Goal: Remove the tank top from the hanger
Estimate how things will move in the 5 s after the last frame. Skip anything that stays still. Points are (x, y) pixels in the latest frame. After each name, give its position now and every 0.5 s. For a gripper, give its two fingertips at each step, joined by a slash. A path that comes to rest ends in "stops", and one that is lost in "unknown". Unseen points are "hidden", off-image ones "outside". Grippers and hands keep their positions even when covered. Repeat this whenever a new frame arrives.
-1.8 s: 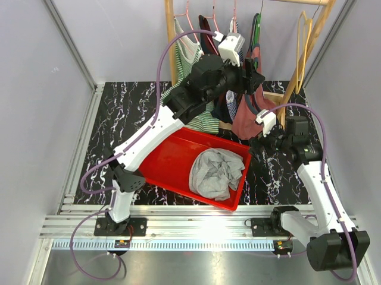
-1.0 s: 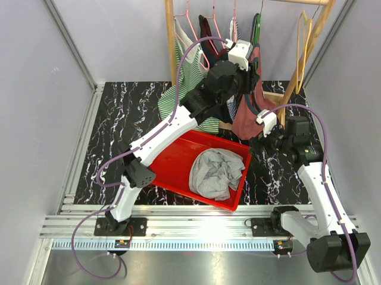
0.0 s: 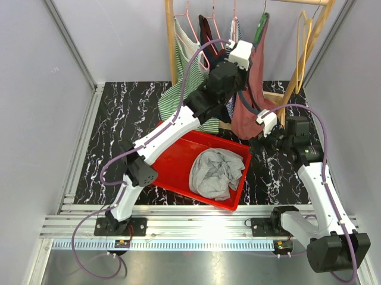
green plastic hanger: (254, 43) (260, 42) (260, 41) (261, 39) (263, 39) (262, 42) (252, 54) (240, 74) (228, 98) (222, 114) (221, 119)
rust-red tank top with dark trim: (253, 93) (256, 88) (257, 87) (258, 85) (259, 84) (259, 85) (254, 87) (248, 98) (240, 112) (235, 118) (234, 119)
robot's left gripper: (245, 69)/(245, 70) (245, 65)/(245, 65) (244, 59)/(244, 59) (246, 54)/(246, 54) (248, 48)/(248, 48) (245, 55)/(246, 55) (234, 59)/(234, 59) (206, 83)/(206, 83) (199, 108)/(199, 108) (191, 120)/(191, 120) (189, 124)/(189, 124)
robot's right gripper: (249, 151)/(264, 137) (249, 151)/(264, 137) (249, 151)/(264, 137) (249, 151)/(264, 137) (249, 151)/(264, 137) (248, 156)/(260, 140) (250, 164)/(260, 144) (257, 153)/(269, 129) (258, 132)/(268, 108) (254, 124)/(261, 99) (250, 122)/(253, 99)

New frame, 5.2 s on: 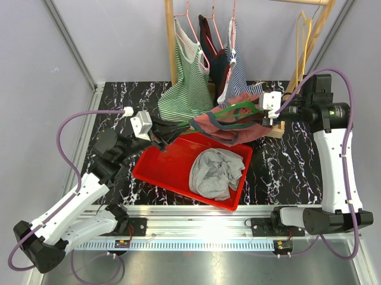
green plastic hanger: (221, 119) (224, 120) (230, 119) (235, 118) (242, 120) (240, 121) (238, 124) (237, 121) (239, 120) (242, 122) (244, 123)
rust-red tank top with dark trim: (235, 119) (236, 120) (239, 121) (243, 125) (247, 129) (245, 129) (245, 130) (244, 129) (243, 128) (240, 126) (237, 125)
robot's left gripper: (190, 125)/(190, 125) (189, 124)/(189, 124) (180, 106)/(194, 122) (192, 99)/(206, 107) (200, 97)/(215, 101) (193, 97)/(212, 105) (188, 98)/(200, 117) (204, 108)/(212, 117) (214, 104)/(222, 107) (217, 103)/(217, 103) (190, 100)/(190, 100)
robot's right gripper: (247, 119)/(248, 104) (246, 115)/(246, 115) (256, 117)/(256, 117) (260, 123)/(260, 123) (265, 126)/(265, 126) (263, 126)/(263, 126) (260, 132)/(260, 132) (259, 128)/(259, 128) (258, 128)/(258, 128) (262, 126)/(262, 126) (264, 129)/(264, 129)

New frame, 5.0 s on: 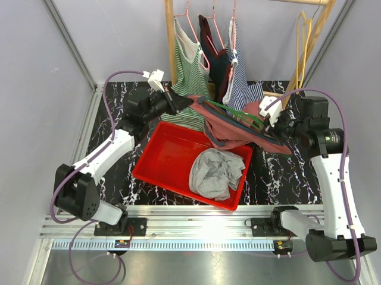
green plastic hanger: (244, 123) (245, 122) (246, 116) (246, 127) (239, 144) (235, 149) (233, 147) (227, 143) (215, 141) stops
rust-red tank top with dark trim: (238, 125) (234, 128) (242, 133) (242, 136) (240, 137) (240, 137) (239, 136) (238, 136) stops
robot's left gripper: (191, 100)/(191, 100) (179, 97)/(179, 97) (184, 106)/(193, 105) (161, 97)/(177, 113) (181, 117)/(189, 140) (202, 132)/(202, 156) (206, 145)/(206, 150) (200, 147)/(200, 147) (192, 151)/(192, 151) stops
robot's right gripper: (263, 129)/(263, 129) (263, 132)/(263, 132) (264, 121)/(264, 121) (264, 131)/(264, 131) (259, 143)/(259, 143) (253, 147)/(253, 147) (252, 147)/(252, 147) (248, 146)/(254, 123) (253, 141)/(266, 122) (255, 144)/(269, 126) (257, 144)/(272, 126)

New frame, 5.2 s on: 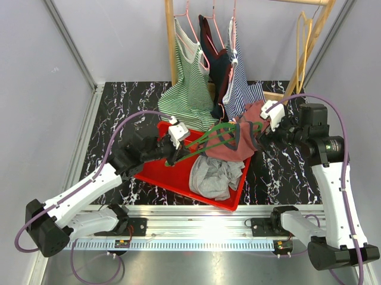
green plastic hanger: (215, 140) (215, 138) (215, 136) (215, 134) (214, 133) (211, 133) (206, 133) (204, 131) (202, 128) (205, 127) (209, 128)
rust-red tank top with dark trim: (236, 134) (236, 133) (235, 132) (234, 130) (236, 130) (238, 130) (241, 130) (242, 132) (243, 134) stops
robot's left gripper: (190, 152)/(190, 152) (191, 151)/(191, 151) (192, 150)/(192, 150) (197, 148)/(197, 148) (199, 148)/(199, 148) (194, 148)/(194, 148) (173, 150)/(173, 150) (159, 152)/(159, 152) (166, 149)/(166, 149) (173, 147)/(173, 147) (177, 149)/(177, 149)
robot's right gripper: (258, 145)/(273, 127) (258, 146)/(273, 128) (255, 148)/(269, 130) (247, 149)/(259, 133) (238, 132)/(248, 123) (248, 126)/(248, 126) (277, 120)/(277, 120) (277, 130)/(277, 130) (266, 148)/(266, 148) (261, 157)/(268, 149) (261, 163)/(271, 145)

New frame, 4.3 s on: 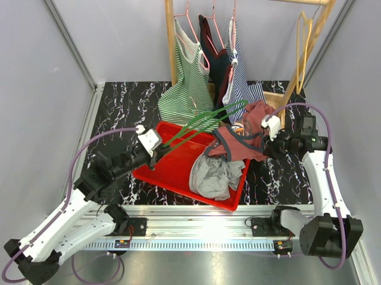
green plastic hanger: (204, 126) (207, 128) (210, 130) (219, 148) (220, 165) (216, 165) (215, 157) (214, 157) (211, 145) (221, 115) (239, 60)
robot's left gripper: (171, 147)/(171, 147) (176, 147)/(176, 147) (180, 147)/(180, 147) (186, 156)/(187, 156) (186, 164)/(186, 164) (184, 159)/(184, 159) (184, 154)/(184, 154) (184, 155)/(184, 155) (182, 151)/(182, 152) (189, 137)/(189, 137) (211, 85)/(211, 85)
robot's right gripper: (264, 153)/(265, 152) (260, 162)/(271, 147) (261, 164)/(270, 145) (258, 145)/(263, 118) (240, 147)/(236, 119) (234, 161)/(226, 136) (229, 160)/(224, 144) (226, 150)/(226, 150) (234, 151)/(239, 127) (266, 128)/(287, 110) (254, 145)/(272, 131)

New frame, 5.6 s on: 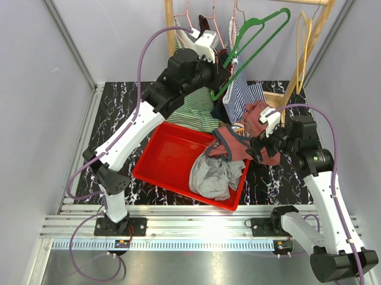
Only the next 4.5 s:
green plastic hanger: (250, 48) (258, 43) (260, 44) (261, 44) (263, 45) (250, 68) (236, 103) (226, 134) (230, 144) (232, 147)
robot's left gripper: (230, 73)/(230, 73) (240, 71)/(240, 71) (250, 70)/(250, 70) (255, 72)/(255, 72) (248, 72)/(248, 72) (233, 90)/(233, 90) (201, 122)/(201, 122) (188, 146)/(188, 146) (191, 150)/(191, 150) (180, 139)/(184, 157)
robot's right gripper: (247, 150)/(262, 135) (247, 146)/(263, 130) (247, 147)/(262, 131) (248, 147)/(263, 131) (253, 139)/(270, 120) (257, 147)/(273, 124) (257, 138)/(268, 109) (246, 140)/(249, 110) (233, 137)/(232, 131) (236, 142)/(236, 142)

